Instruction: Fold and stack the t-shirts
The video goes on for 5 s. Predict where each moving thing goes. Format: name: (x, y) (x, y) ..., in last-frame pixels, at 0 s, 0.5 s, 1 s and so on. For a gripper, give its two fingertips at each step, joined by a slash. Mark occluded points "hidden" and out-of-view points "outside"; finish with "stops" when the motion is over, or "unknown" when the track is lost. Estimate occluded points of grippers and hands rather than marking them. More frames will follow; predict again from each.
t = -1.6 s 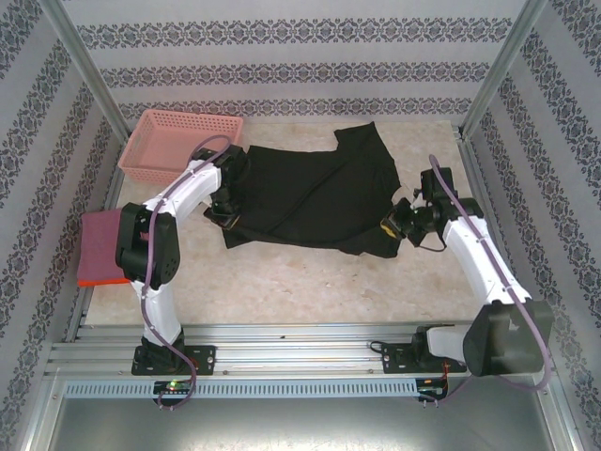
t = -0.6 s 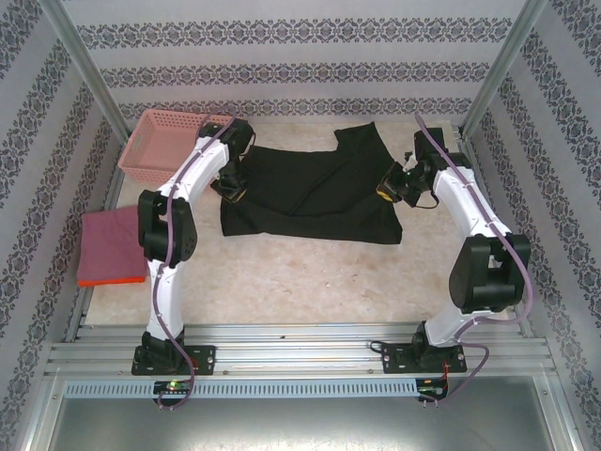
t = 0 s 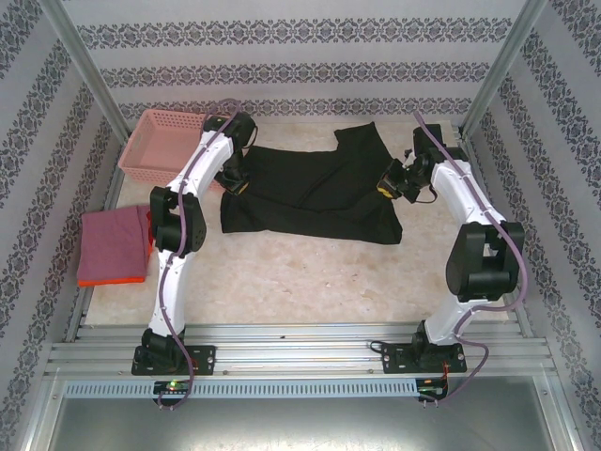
robot's left gripper: (238, 191)/(238, 191) (240, 192)/(240, 192) (242, 187)/(242, 187) (235, 196)/(253, 181) (230, 212)/(253, 194) (233, 224)/(251, 208) (229, 226)/(252, 211) (234, 216)/(261, 201) (234, 216)/(262, 202) (235, 213)/(263, 199) (246, 204)/(273, 195)
robot's right gripper: (381, 190)/(381, 190) (379, 189)/(379, 189) (380, 182)/(380, 182) (374, 173)/(388, 185) (370, 208)/(383, 219) (375, 218)/(385, 227) (382, 212)/(395, 224) (365, 211)/(377, 221) (358, 197)/(366, 203) (353, 169)/(364, 179) (367, 194)/(379, 204)

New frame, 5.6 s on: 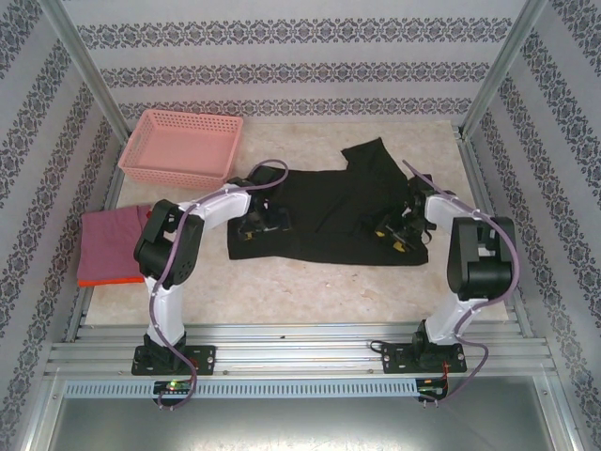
black t-shirt: (329, 210) (334, 228) stops
robot's left gripper: (253, 236)/(283, 229) (252, 247)/(283, 240) (266, 182)/(289, 167) (253, 195)/(267, 182) (256, 186)/(268, 174) (252, 182)/(261, 171) (257, 182)/(263, 177) (260, 180)/(260, 180) stops
robot's right gripper: (381, 235)/(394, 245) (392, 243)/(406, 254) (394, 212)/(409, 223) (393, 208)/(407, 219) (391, 202)/(405, 214) (389, 203)/(403, 215) (388, 202)/(401, 214) (388, 179)/(402, 190) (392, 162)/(405, 169) (382, 147)/(396, 153) (380, 160)/(391, 165)

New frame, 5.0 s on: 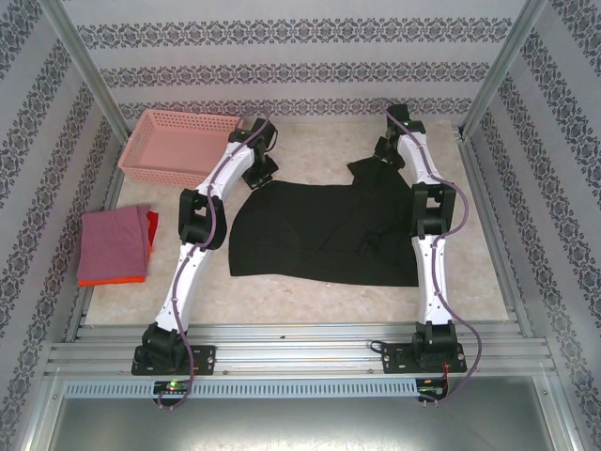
robot's left gripper: (262, 183)/(262, 183) (262, 183)/(263, 183) (262, 184)/(263, 184) (262, 184)/(262, 184) (262, 184)/(262, 184) (262, 183)/(262, 183) (261, 179)/(261, 179) (261, 172)/(261, 171) (258, 164)/(258, 164) (251, 183)/(251, 183) (246, 202)/(247, 202)
robot's right gripper: (380, 160)/(390, 165) (380, 162)/(393, 167) (386, 163)/(398, 167) (388, 177)/(388, 177) (384, 168)/(392, 170) (387, 171)/(395, 175) (390, 174)/(390, 174) (398, 155)/(399, 155) (401, 165)/(401, 165) (404, 186)/(404, 186) (407, 205)/(407, 205)

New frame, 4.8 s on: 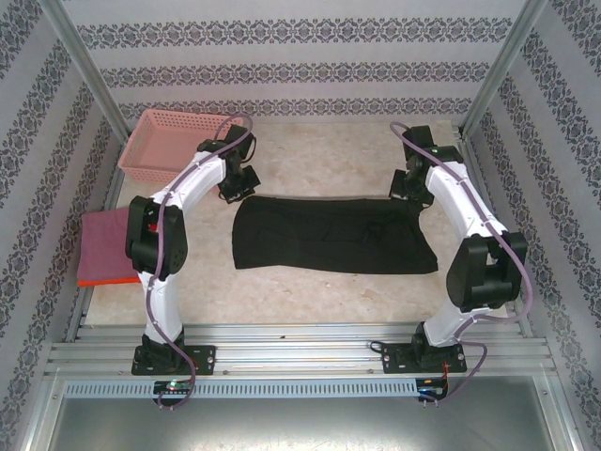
black t-shirt: (334, 234) (334, 237) (334, 240) (333, 242) (333, 242) (333, 242) (330, 242) (325, 238) (322, 233) (317, 228) (312, 223)
robot's left gripper: (247, 195)/(247, 195) (248, 210)/(249, 210) (245, 228)/(245, 228) (245, 238)/(245, 238) (243, 241)/(248, 239) (255, 216)/(278, 206) (256, 236)/(278, 228) (258, 249)/(282, 244) (251, 226)/(276, 224) (246, 254)/(262, 253) (262, 267)/(278, 269)
robot's right gripper: (406, 198)/(406, 198) (408, 212)/(408, 212) (407, 225)/(407, 225) (405, 233)/(406, 233) (399, 233)/(410, 236) (391, 217)/(408, 226) (383, 227)/(396, 237) (371, 186)/(385, 196) (378, 190)/(392, 201) (371, 203)/(379, 211) (338, 174)/(346, 180)

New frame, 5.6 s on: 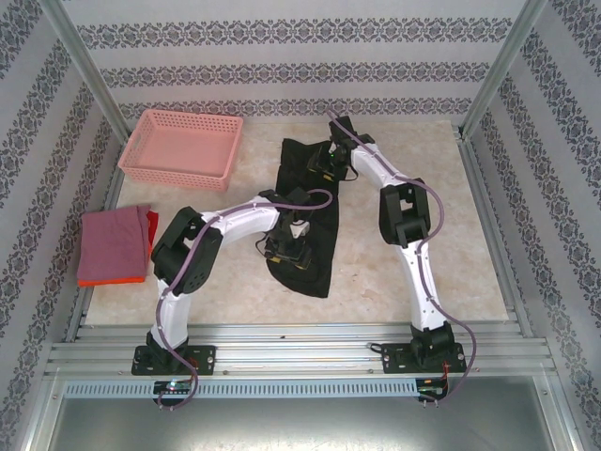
black t-shirt: (306, 218) (306, 219) (305, 220) (305, 221) (306, 221) (307, 220) (310, 213) (310, 202) (310, 199) stops
robot's left gripper: (282, 262)/(301, 267) (261, 264)/(284, 265) (238, 238)/(261, 229) (230, 234)/(253, 224) (229, 241)/(252, 231) (228, 240)/(252, 230) (224, 229)/(253, 222) (228, 226)/(253, 240) (233, 228)/(255, 248) stops
robot's right gripper: (314, 168)/(326, 175) (328, 187)/(347, 188) (297, 267)/(305, 246) (296, 296)/(298, 275) (293, 289)/(292, 284) (307, 285)/(307, 285) (309, 250)/(309, 250) (311, 217)/(311, 217) (309, 203)/(309, 203) (309, 197)/(309, 197) (304, 198)/(308, 188)

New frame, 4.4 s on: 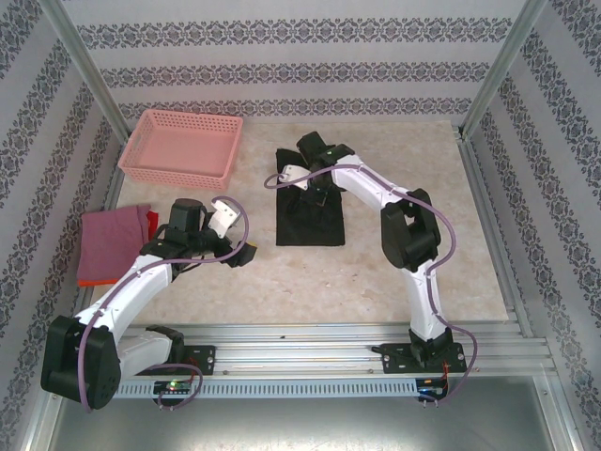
robot's left gripper: (233, 225)/(255, 246) (234, 225)/(255, 246) (238, 225)/(260, 246) (243, 226)/(264, 246) (245, 222)/(267, 241) (275, 211)/(302, 218) (290, 223)/(317, 219) (293, 218)/(319, 208) (290, 194)/(313, 180) (274, 180)/(298, 164) (232, 191)/(259, 178)
robot's right gripper: (310, 197)/(310, 197) (306, 196)/(307, 193) (308, 193)/(320, 174) (310, 219)/(323, 197) (325, 191)/(340, 170) (335, 186)/(358, 175) (348, 193)/(372, 195) (345, 191)/(369, 194) (345, 190)/(369, 192) (321, 216)/(341, 199) (307, 247)/(314, 225)

